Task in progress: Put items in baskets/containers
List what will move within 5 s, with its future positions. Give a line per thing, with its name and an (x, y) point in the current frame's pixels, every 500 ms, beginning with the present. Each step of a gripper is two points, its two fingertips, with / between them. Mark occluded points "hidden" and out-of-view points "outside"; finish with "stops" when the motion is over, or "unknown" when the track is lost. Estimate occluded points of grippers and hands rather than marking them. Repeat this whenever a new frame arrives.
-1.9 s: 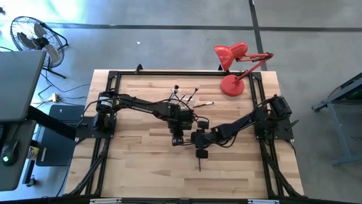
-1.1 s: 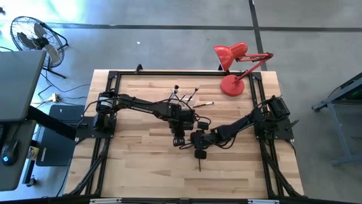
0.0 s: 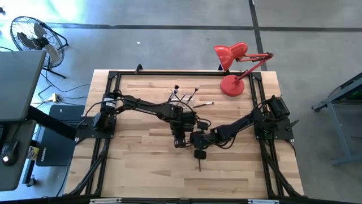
robot's left gripper: (182, 142)/(182, 142) (188, 141)/(188, 141) (184, 137)/(185, 138) (174, 127)/(174, 127) (162, 127)/(162, 127) (152, 118)/(152, 118) (149, 116)/(149, 116) (148, 119)/(148, 119) (148, 119)/(148, 119) (148, 118)/(148, 118) (149, 114)/(150, 117)
robot's right gripper: (191, 142)/(192, 139) (192, 142)/(192, 141) (199, 143)/(199, 142) (203, 142)/(203, 141) (208, 129)/(208, 128) (192, 98)/(192, 98) (184, 91)/(184, 91) (184, 91)/(185, 90) (183, 95)/(184, 93) (184, 89)/(185, 87) (193, 111)/(193, 111)

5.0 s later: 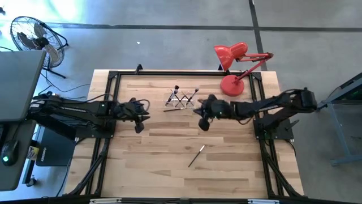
slim black makeup brush: (175, 109) (175, 109) (175, 109) (175, 110) (175, 110) (175, 110) (175, 115) (177, 123) (179, 127) (180, 129) (182, 131)
robot's left gripper: (149, 114)/(150, 117) (156, 116)/(158, 120) (159, 115)/(161, 119) (161, 109)/(162, 113) (164, 110)/(165, 114) (165, 113)/(165, 115) (164, 119)/(164, 120) (165, 128)/(165, 128) (169, 133)/(169, 133) (172, 133)/(172, 133) (172, 139)/(172, 139)
robot's right gripper: (193, 111)/(193, 111) (197, 120)/(197, 120) (198, 121)/(198, 120) (198, 120)/(198, 120) (198, 119)/(198, 119) (198, 119)/(198, 119) (198, 120)/(198, 120) (201, 126)/(201, 126) (215, 137)/(215, 137) (219, 133)/(219, 133) (214, 131)/(216, 129)

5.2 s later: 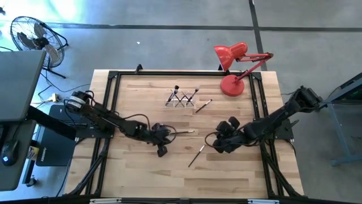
robot's left gripper: (171, 143)/(171, 143) (170, 147)/(170, 147) (170, 147)/(170, 147) (170, 145)/(170, 145) (170, 144)/(170, 144) (171, 139)/(171, 140) (170, 129)/(172, 134) (173, 124)/(174, 129) (178, 129)/(177, 134) (174, 133)/(174, 135) (172, 134)/(172, 134)
robot's right gripper: (214, 133)/(216, 130) (214, 143)/(214, 141) (208, 134)/(208, 130) (198, 133)/(199, 129) (195, 133)/(195, 130) (195, 133)/(195, 133) (195, 133)/(195, 133) (194, 133)/(194, 133) (194, 133)/(194, 133) (194, 133)/(194, 133) (194, 131)/(194, 130)

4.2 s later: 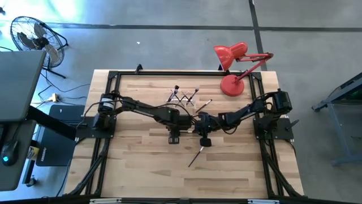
slim black makeup brush: (182, 132) (182, 131) (182, 131) (180, 129) (194, 121) (201, 116) (203, 115) (203, 113) (203, 112) (190, 100) (183, 96)
robot's left gripper: (177, 130)/(177, 135) (173, 134)/(173, 135) (173, 134)/(173, 134) (173, 134)/(173, 134) (192, 128)/(192, 128) (199, 124)/(199, 124) (200, 124)/(200, 124) (200, 123)/(200, 124) (188, 115)/(190, 118) (156, 92)/(159, 96) (148, 99)/(150, 103)
robot's right gripper: (194, 133)/(194, 133) (193, 133)/(193, 133) (195, 130)/(195, 128) (211, 132)/(212, 130) (205, 122)/(206, 121) (202, 117)/(202, 114) (201, 112)/(201, 110) (200, 112)/(200, 112) (201, 109)/(201, 109) (187, 94)/(187, 94) (176, 88)/(176, 88)

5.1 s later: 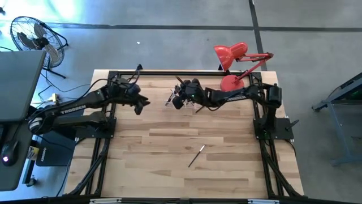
robot's left gripper: (148, 99)/(150, 103) (149, 99)/(150, 103) (148, 98)/(150, 101) (153, 107)/(153, 107) (172, 127)/(172, 127) (195, 144)/(195, 144) (201, 145)/(203, 148) (200, 149)/(202, 152) (200, 150)/(201, 153) (193, 151)/(193, 152) (193, 147)/(193, 147)
robot's right gripper: (176, 89)/(176, 89) (176, 92)/(177, 91) (180, 92)/(182, 90) (202, 107)/(202, 107) (216, 127)/(216, 127) (221, 132)/(221, 132) (221, 136)/(222, 136) (221, 136)/(221, 136) (220, 136)/(220, 136) (218, 136)/(218, 136) (223, 139)/(223, 138)

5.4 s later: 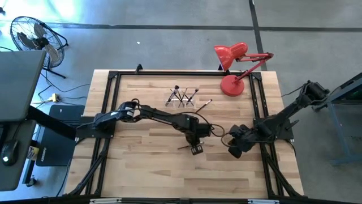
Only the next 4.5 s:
thin makeup brush with white tip: (191, 146) (185, 136) (186, 141) (186, 142) (186, 142) hidden hidden hidden (187, 141) (188, 142)
robot's left gripper: (192, 141)/(192, 141) (188, 132)/(188, 132) (189, 138)/(190, 138) (192, 138)/(192, 138) (191, 139)/(191, 139) (185, 137)/(185, 137) (186, 136)/(187, 140) (186, 138)/(188, 143) (180, 141)/(182, 146) (178, 145)/(178, 147)
robot's right gripper: (228, 144)/(228, 144) (229, 149)/(229, 149) (224, 139)/(224, 139) (216, 133)/(217, 131) (215, 138)/(216, 135) (214, 137)/(215, 135) stops

